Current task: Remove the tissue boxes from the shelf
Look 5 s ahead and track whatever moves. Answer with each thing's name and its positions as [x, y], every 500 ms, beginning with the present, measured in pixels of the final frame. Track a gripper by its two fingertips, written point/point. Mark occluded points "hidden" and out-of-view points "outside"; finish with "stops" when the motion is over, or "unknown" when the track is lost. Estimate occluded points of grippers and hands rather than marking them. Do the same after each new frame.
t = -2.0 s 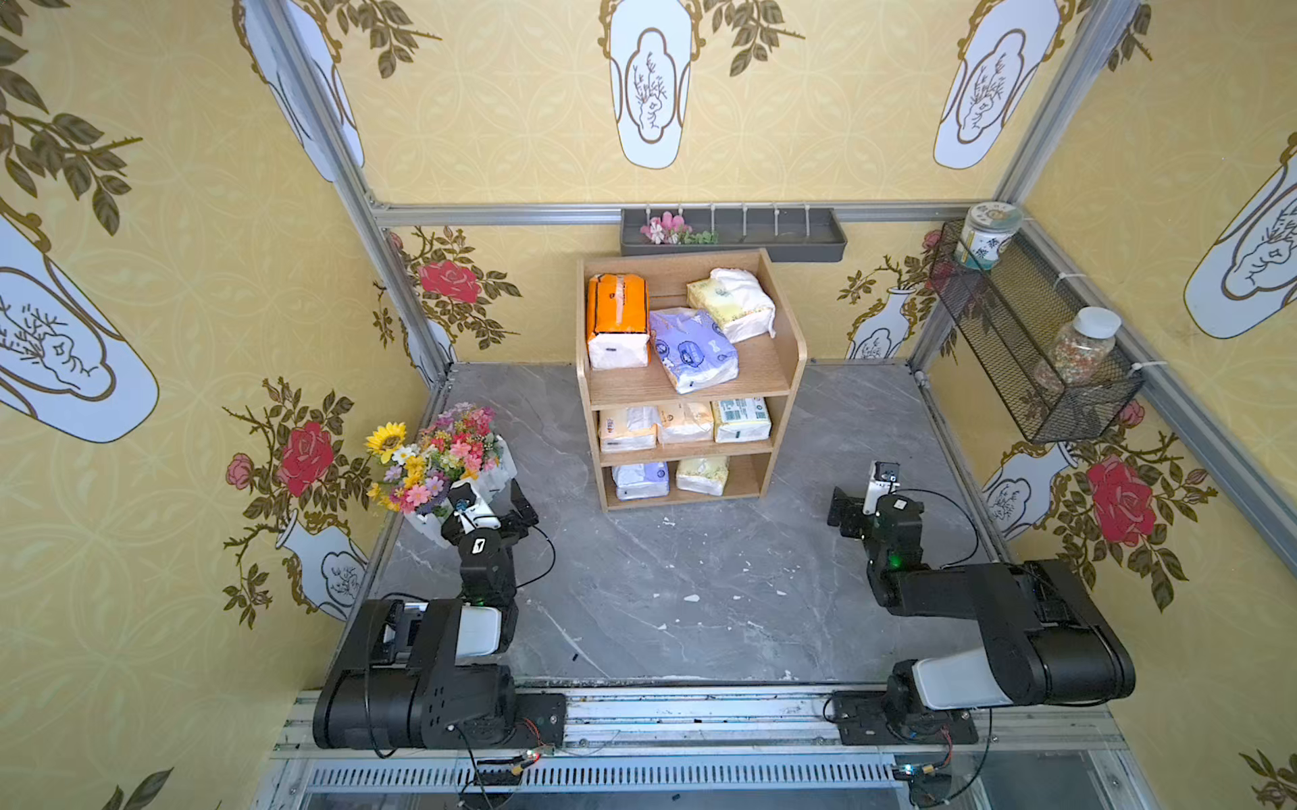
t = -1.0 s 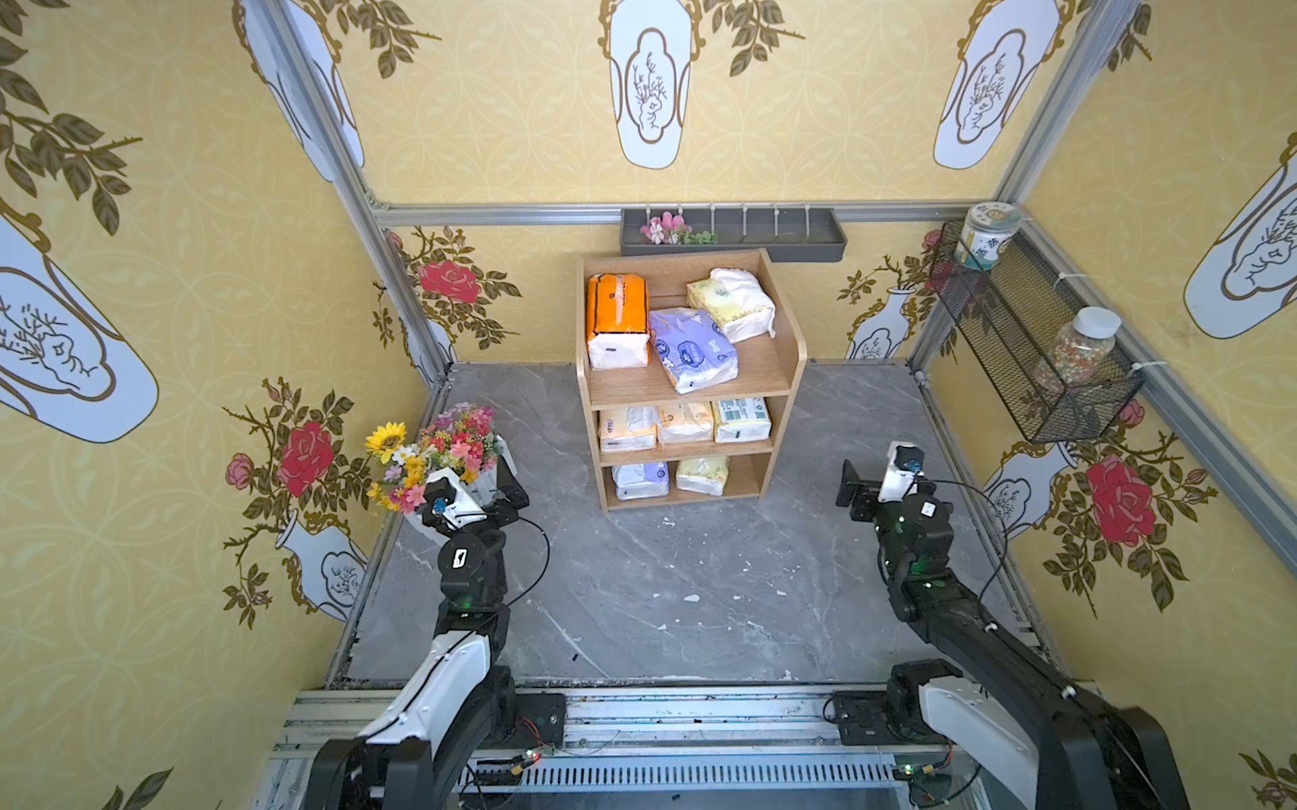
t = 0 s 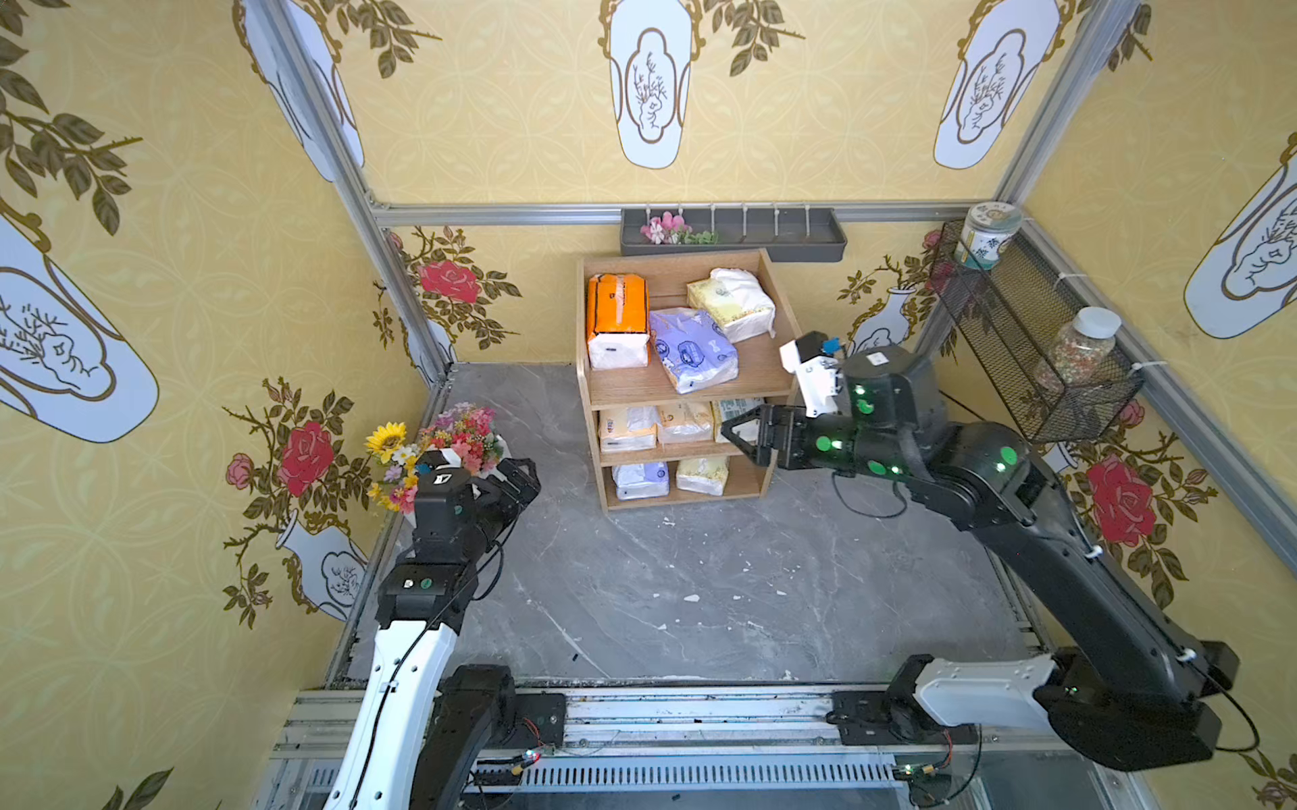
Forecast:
purple tissue pack: [693, 348] [693, 348] [693, 348] [692, 348] [687, 356] [689, 393] [687, 438] [667, 510] [646, 531] [633, 537] [627, 535]
robot's left gripper: [496, 500]/[531, 463] [502, 509]/[530, 469] [505, 492]/[531, 454] [508, 490]/[534, 453] [514, 490]/[537, 453] [529, 487]/[540, 444] [559, 489]/[555, 449] [593, 541]/[591, 497] [618, 542]/[613, 501] [617, 535]/[613, 505] [615, 524]/[614, 515]
robot's right gripper: [723, 427]/[761, 428] [724, 347]/[761, 358] [717, 352]/[753, 359] [705, 356]/[733, 361] [715, 358]/[723, 359] [721, 382]/[725, 383] [735, 452]/[739, 453] [702, 531]/[705, 532] [677, 536]/[681, 537] [660, 544]/[663, 546] [648, 542]/[664, 549]

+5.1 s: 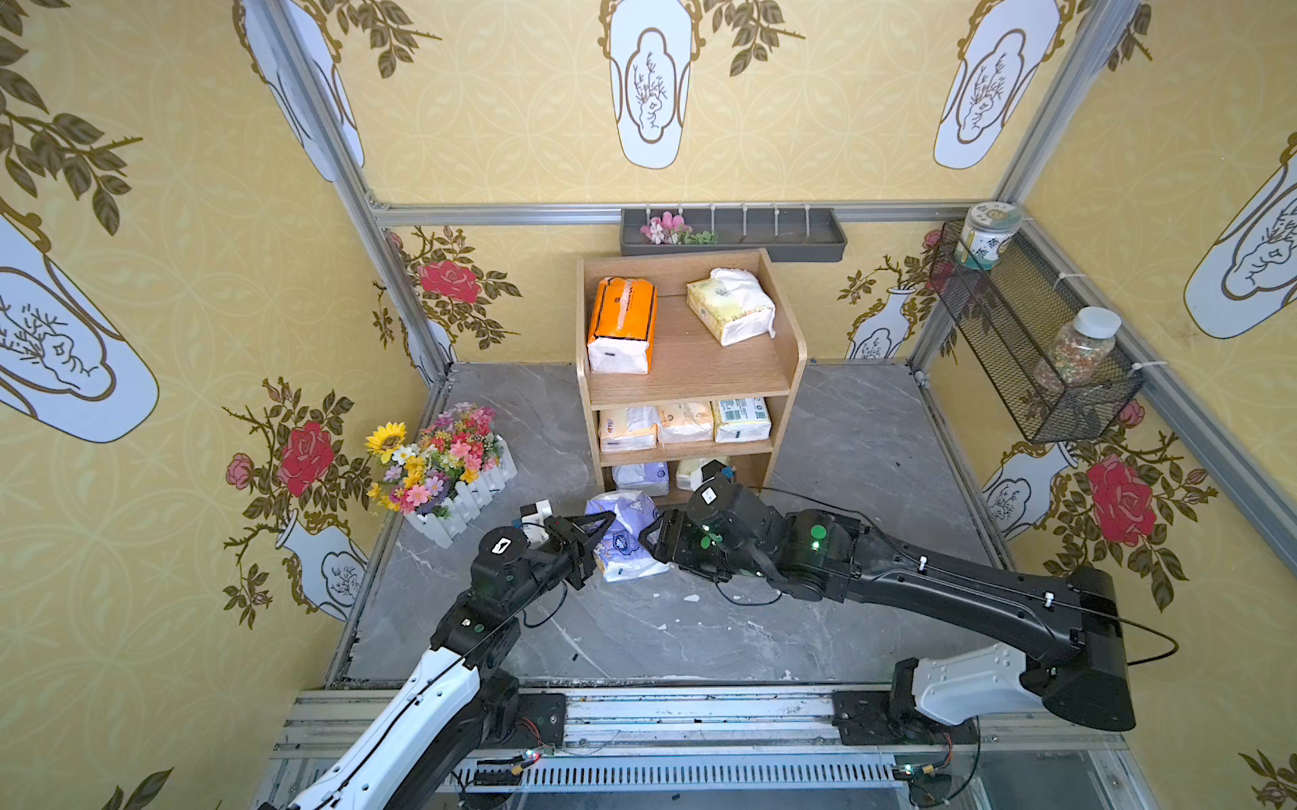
purple tissue pack: [626, 535] [641, 548] [643, 557] [643, 568] [644, 584] [615, 603] [601, 609] stops
robot's left gripper: [615, 524]/[614, 515] [630, 528]/[631, 522] [639, 539]/[638, 536] [637, 538]/[634, 532] [579, 539]/[595, 505] [521, 548]/[551, 505] [522, 554]/[550, 511] [527, 554]/[553, 512] [535, 543]/[559, 502] stops
robot's right gripper: [641, 535]/[674, 548] [656, 526]/[694, 534] [654, 537]/[674, 542] [645, 543]/[650, 544] [662, 564]/[667, 566] [627, 587]/[633, 588] [613, 590]/[619, 590] [612, 576]/[641, 576] [616, 495]/[648, 495] [646, 368]/[679, 378] [633, 332]/[663, 343]

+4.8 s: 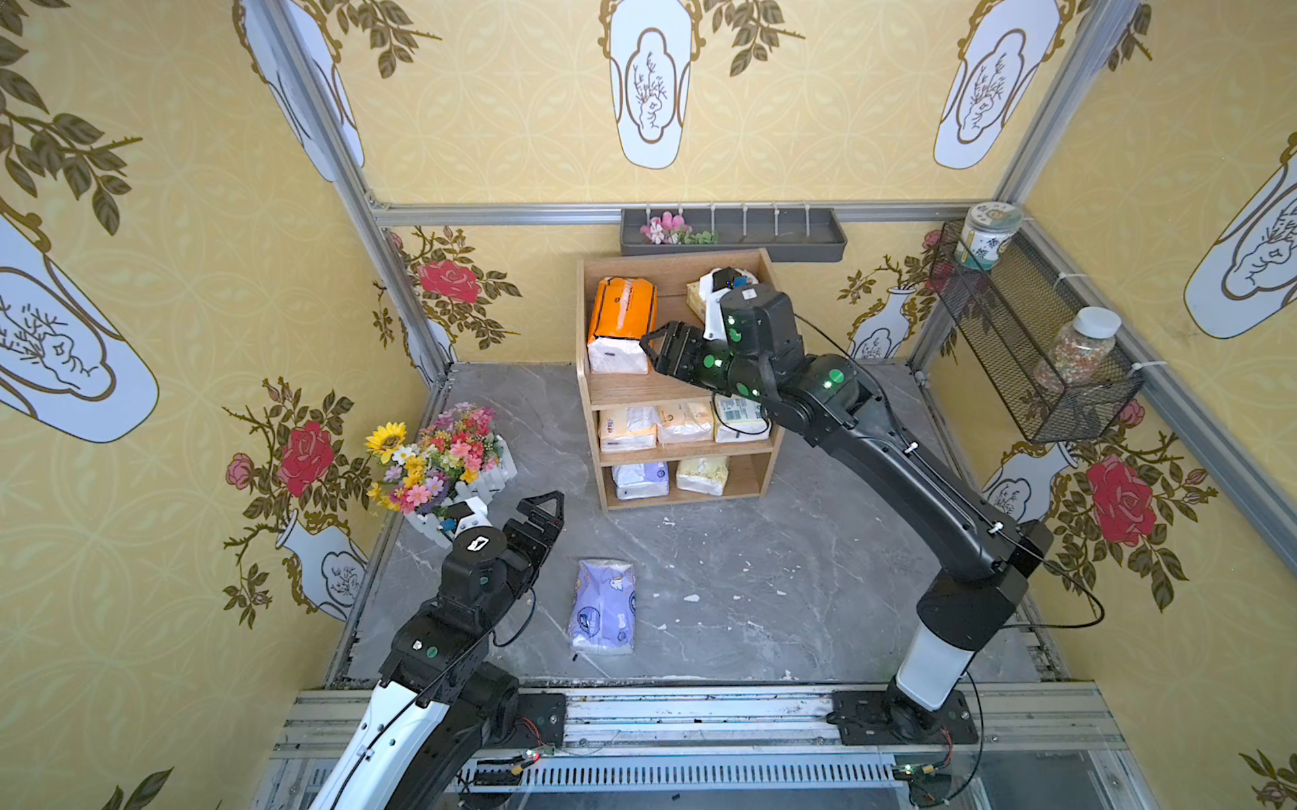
orange tissue pack: [622, 324] [622, 324] [622, 325] [632, 332] [655, 398] [695, 492] [676, 517] [656, 515] [641, 513] [648, 505] [658, 508]
robot's left gripper: [541, 535]/[561, 495] [541, 534]/[560, 493] [547, 536]/[566, 495] [547, 536]/[566, 495] [549, 522]/[568, 482] [588, 529]/[603, 495] [619, 541]/[621, 503] [640, 537]/[632, 497] [635, 520]/[630, 504] [642, 509]/[640, 501] [653, 515]/[652, 508]
robot's right gripper: [641, 341]/[672, 352] [631, 328]/[657, 338] [632, 338]/[642, 342] [648, 340]/[651, 341] [674, 403]/[676, 404] [715, 502]/[717, 502] [691, 527]/[693, 527] [668, 522]/[670, 523] [666, 524]/[668, 525] [678, 498]/[707, 512] [670, 503]/[691, 512]

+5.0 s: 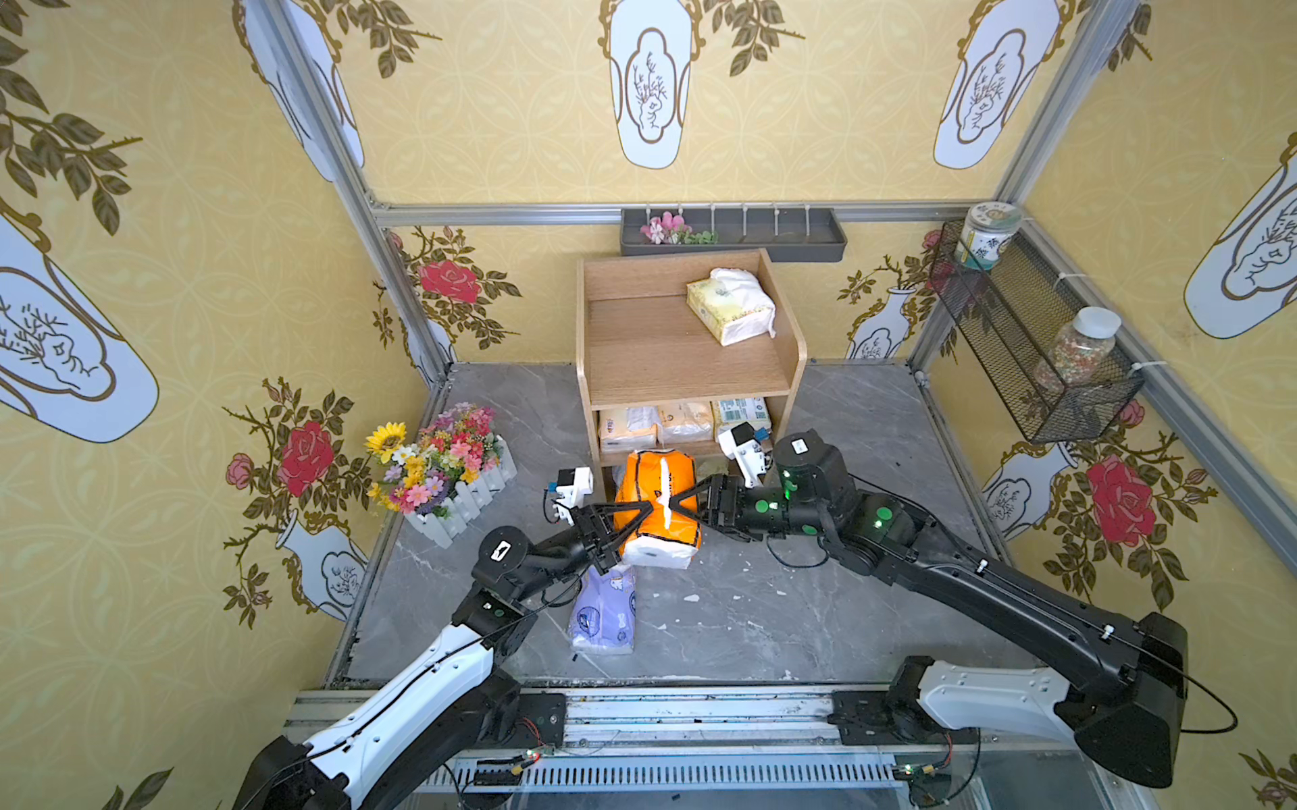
orange tissue pack: [659, 508] [660, 517] [688, 548] [689, 586] [676, 599] [670, 605] [664, 605] stops
robot's left gripper: [653, 515]/[652, 508] [653, 526]/[650, 509] [620, 539]/[622, 503] [594, 548]/[603, 507] [592, 549]/[601, 507] [594, 549]/[603, 507] [594, 547]/[603, 505] [594, 548]/[602, 506] [596, 543]/[603, 503] [597, 536]/[604, 497] [594, 530]/[601, 491]
robot's right gripper: [670, 503]/[690, 512] [669, 511]/[676, 516] [701, 541]/[708, 545] [696, 592]/[704, 595] [673, 598]/[681, 601] [678, 609]/[688, 613] [671, 608]/[684, 610] [666, 605]/[690, 608] [693, 539]/[726, 541] [687, 391]/[726, 390] [700, 338]/[743, 346]

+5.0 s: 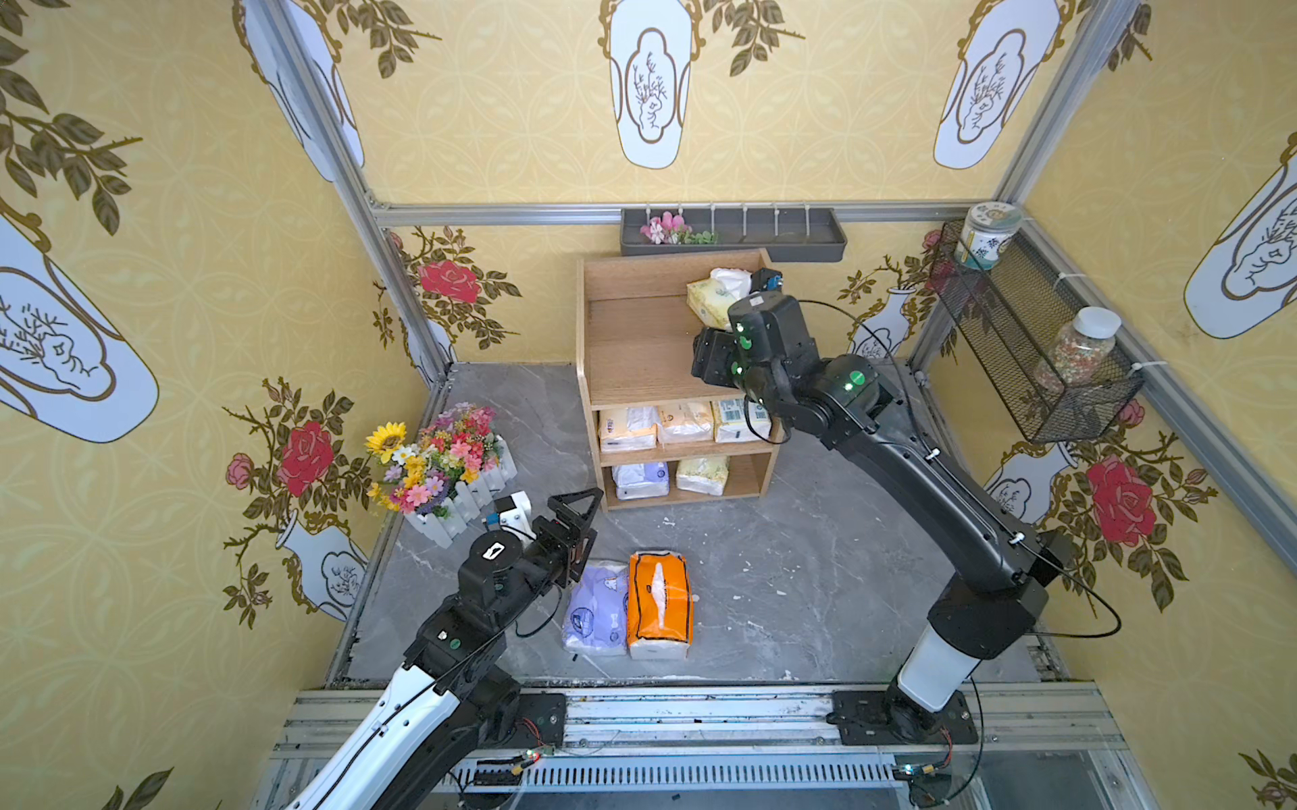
yellow tissue pack with white tissue sticking out: [732, 306] [732, 306] [730, 306] [727, 306] [718, 322] [706, 350] [693, 377] [689, 387] [687, 393] stops
robot's left gripper: [594, 530]/[601, 492] [590, 533]/[596, 494] [589, 536]/[595, 497] [588, 538]/[594, 498] [587, 537]/[593, 498] [600, 505]/[603, 466] [618, 465]/[613, 418] [644, 451]/[638, 398] [671, 427]/[664, 375] [683, 419]/[677, 381] [686, 414]/[682, 386]
robot's right gripper: [697, 340]/[740, 348] [698, 321]/[741, 328] [700, 325]/[738, 330] [709, 329]/[719, 329] [716, 323]/[718, 323] [709, 370]/[711, 370] [706, 399]/[708, 399] [702, 421]/[704, 420] [699, 427]/[702, 427] stops

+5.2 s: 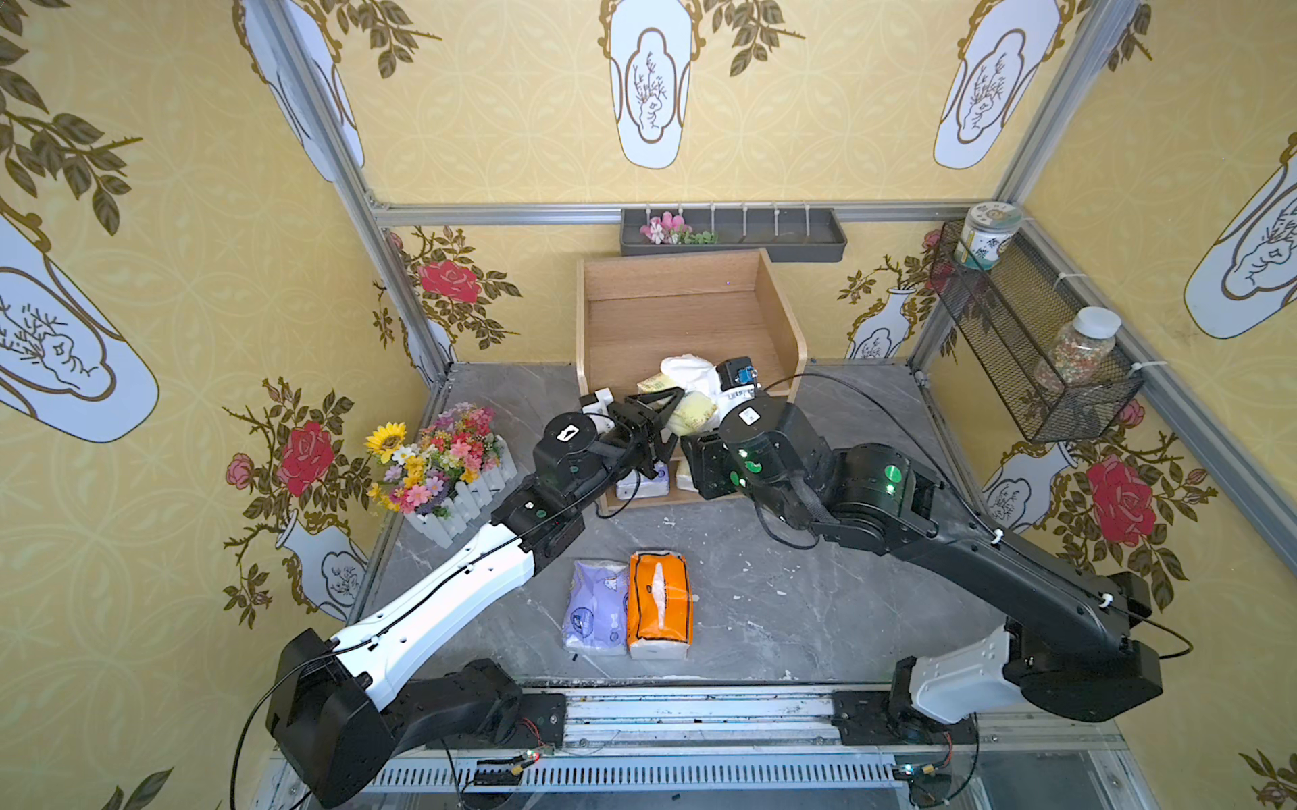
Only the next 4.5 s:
yellow tissue pack with white tissue sticking out: [687, 399] [695, 417] [700, 476] [704, 525] [708, 520] [711, 520] [720, 527] [736, 562] [735, 600] [721, 605]
robot's left gripper: [685, 414]/[682, 391] [686, 427]/[685, 409] [687, 487]/[689, 474] [690, 530]/[689, 519] [698, 521]/[693, 512] [702, 523]/[697, 513] [702, 530]/[693, 507] [654, 537]/[654, 502] [617, 555]/[624, 513] [613, 558]/[621, 515]
robot's right gripper: [682, 440]/[714, 433] [724, 441]/[779, 432] [755, 452]/[810, 453] [726, 503]/[762, 512] [714, 506]/[732, 519] [713, 507]/[722, 517] [718, 511]/[724, 518] [739, 566]/[751, 572] [737, 598]/[751, 605] [715, 599]/[728, 605]

